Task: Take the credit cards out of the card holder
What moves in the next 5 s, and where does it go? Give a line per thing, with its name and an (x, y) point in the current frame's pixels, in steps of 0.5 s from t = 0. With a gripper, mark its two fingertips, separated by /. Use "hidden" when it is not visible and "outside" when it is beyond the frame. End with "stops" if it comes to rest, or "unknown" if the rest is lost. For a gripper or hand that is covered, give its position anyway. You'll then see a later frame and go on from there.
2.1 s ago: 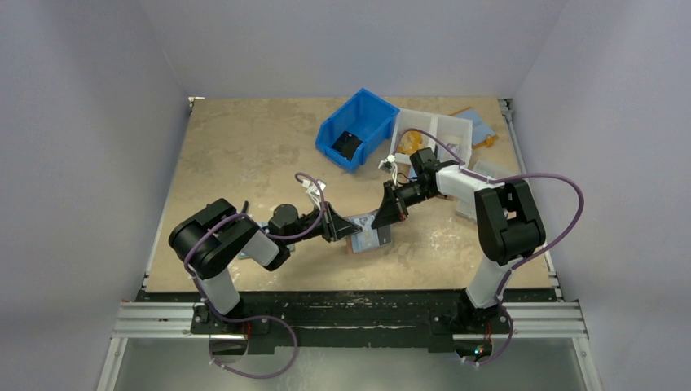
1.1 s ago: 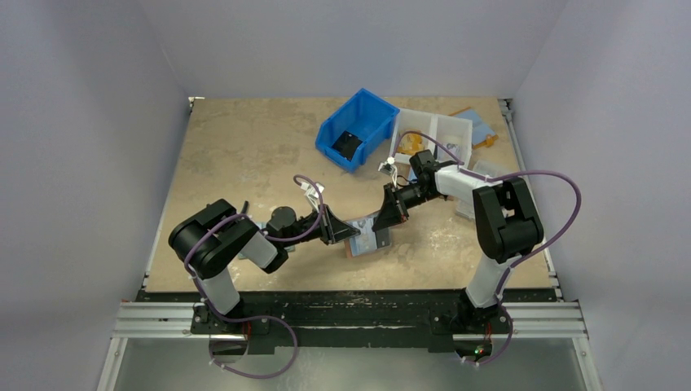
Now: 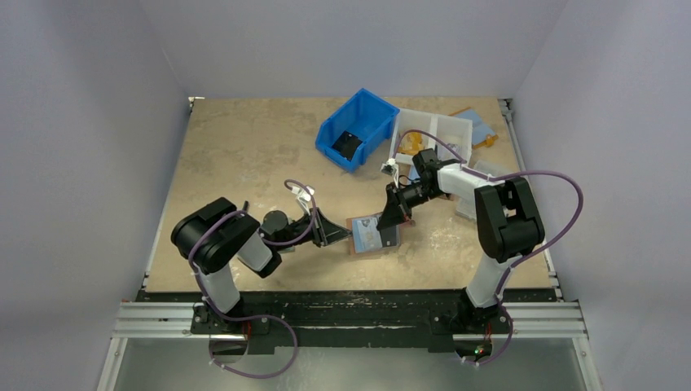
silver credit card: (369, 231) (371, 231) (370, 233) (369, 233) (371, 233) (375, 233) (380, 226) (398, 202) (423, 170) (445, 142) (452, 134)
black credit card: (387, 234) (388, 234) (387, 236) (387, 237) (384, 237) (376, 237) stops
robot's left gripper: (351, 232)/(351, 232) (345, 228)/(349, 229) (344, 230)/(349, 231) (355, 233)/(359, 234) (355, 238)/(356, 238) (345, 241)/(346, 241) (333, 217)/(341, 219) (306, 214)/(330, 216) stops
robot's right gripper: (376, 227)/(376, 227) (378, 227)/(378, 226) (377, 229)/(377, 229) (377, 229)/(377, 229) (378, 229)/(378, 228) (384, 227)/(384, 226) (388, 222)/(388, 221) (401, 203)/(401, 203) (432, 165)/(433, 165) (453, 137)/(454, 137) (461, 132)/(462, 132)

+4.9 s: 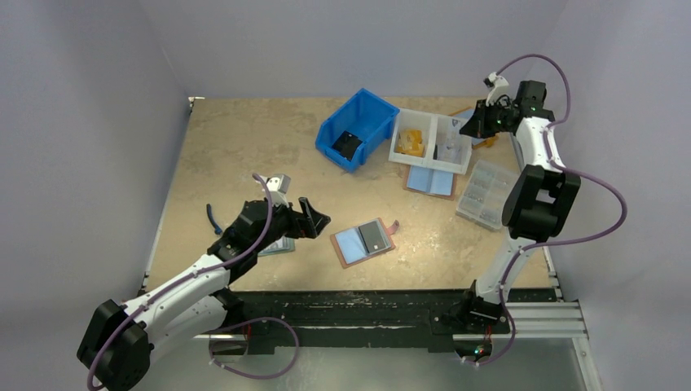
silver credit card: (452, 133) (449, 141) (447, 149) stops
robot's left gripper: (305, 215)/(329, 218) (305, 216)/(329, 218) (304, 218)/(328, 221) (320, 221)/(339, 221) (343, 233)/(356, 229) (340, 231)/(354, 228) (343, 232)/(357, 229) (343, 233)/(357, 230) (344, 236)/(358, 232) (347, 237)/(360, 233) (353, 242)/(364, 238)
robot's right gripper: (461, 131)/(462, 131) (456, 140)/(457, 140) (462, 135)/(472, 134) (452, 142)/(464, 135) (406, 212)/(406, 204) (397, 222)/(399, 213) (397, 221)/(398, 215) (391, 225)/(391, 222) (388, 229)/(388, 228) (386, 230)/(386, 229) (382, 234)/(383, 234)

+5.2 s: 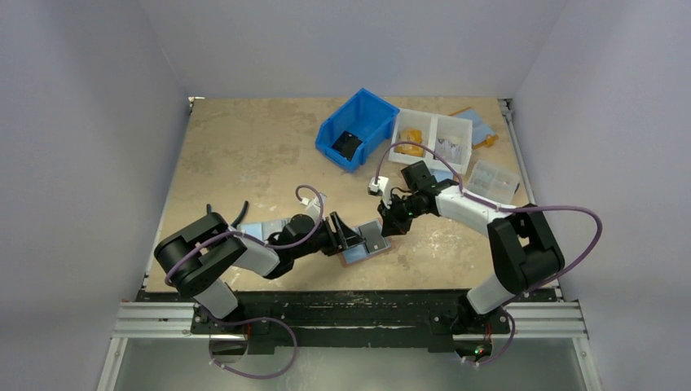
robot's left gripper: (356, 243)/(365, 239) (358, 243)/(367, 240) (360, 244)/(366, 241) (360, 243)/(365, 241) (361, 243)/(362, 242) (356, 244)/(356, 244) (353, 244)/(354, 244) (349, 240)/(349, 240) (354, 247)/(355, 248) stops
robot's right gripper: (381, 234)/(382, 233) (381, 235)/(382, 234) (379, 235)/(379, 234) (377, 235)/(377, 235) (375, 237)/(375, 236) (372, 239)/(373, 236) (376, 240)/(378, 230) (381, 243)/(381, 218) (383, 245)/(381, 218) (384, 250)/(380, 233) (380, 246)/(379, 241)

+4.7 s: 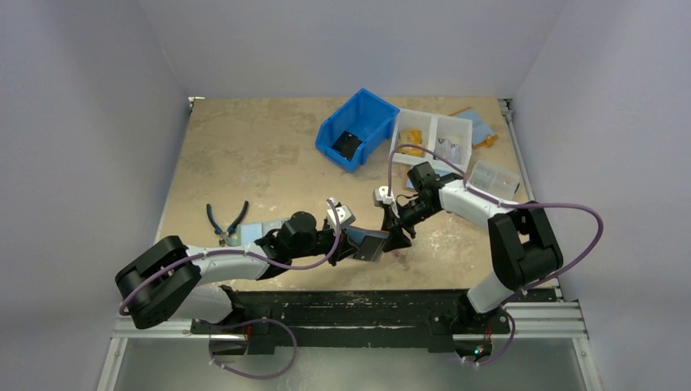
black credit card: (369, 247) (366, 247) (364, 246) (366, 246) (368, 246) (367, 246) (364, 246) (358, 241) (348, 231) (336, 236) (327, 254)
robot's left gripper: (360, 248)/(360, 248) (357, 245)/(358, 246) (354, 245)/(355, 245) (353, 241)/(354, 242) (356, 246)/(360, 252) (357, 246)/(364, 255) (362, 250)/(363, 251) (345, 241)/(346, 242) (339, 236)/(339, 237) (333, 229)/(334, 230) (329, 237)/(337, 240)
robot's right gripper: (382, 250)/(379, 236) (380, 246)/(379, 241) (378, 245)/(377, 241) (380, 245)/(379, 241) (381, 247)/(380, 243) (382, 247)/(381, 243) (384, 248)/(382, 244) (380, 246)/(379, 241) (380, 244)/(379, 240) (386, 244)/(387, 233) (388, 238)/(391, 225)

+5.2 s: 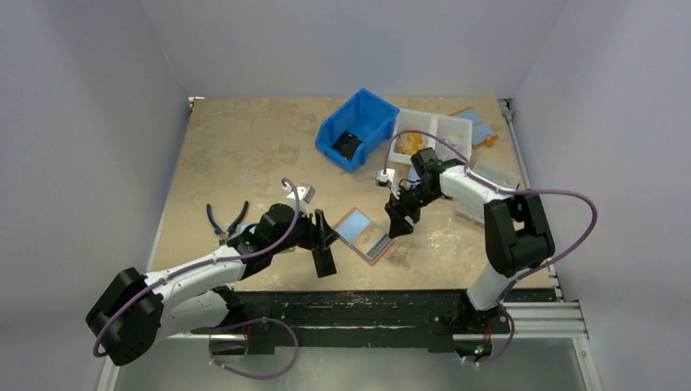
robot's left gripper: (323, 231)/(337, 234) (314, 240)/(322, 240) (312, 241)/(315, 241) (319, 242)/(320, 242) (321, 250)/(322, 250) (324, 258)/(325, 258) (322, 259)/(323, 259) (314, 244)/(316, 244) (304, 236)/(305, 236) (296, 230)/(316, 228) (316, 227)/(334, 232)
robot's right gripper: (389, 236)/(392, 221) (383, 255)/(374, 223) (353, 297)/(334, 268) (338, 296)/(323, 266) (338, 299)/(323, 270) (336, 297)/(322, 268) (334, 294)/(326, 279) (332, 291)/(328, 284) (329, 268)/(329, 268) (345, 234)/(345, 233) (358, 218)/(358, 218)

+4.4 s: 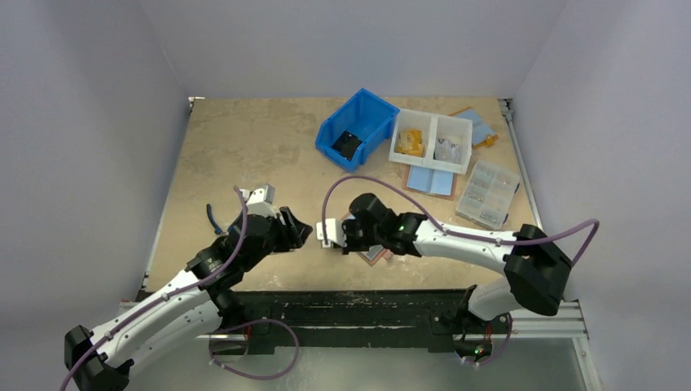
black credit card: hidden hidden (358, 224) (362, 230) (357, 228) (340, 186) (344, 156) (346, 139) stops
robot's left gripper: (296, 229)/(310, 228) (313, 231)/(332, 234) (333, 221)/(349, 236) (360, 230)/(361, 231) (356, 231)/(357, 231) (340, 178)/(341, 178) (342, 126)/(343, 126) (353, 137)/(354, 137) (342, 134)/(347, 135) (312, 116)/(333, 120) (302, 173)/(325, 177)
robot's right gripper: (341, 241)/(341, 241) (355, 221)/(355, 221) (366, 218)/(366, 218) (367, 225)/(367, 224) (372, 229)/(370, 214) (391, 208)/(396, 181) (392, 211)/(397, 184) (392, 211)/(398, 184) (394, 210)/(400, 184) (399, 210)/(405, 181) (401, 218)/(402, 185)

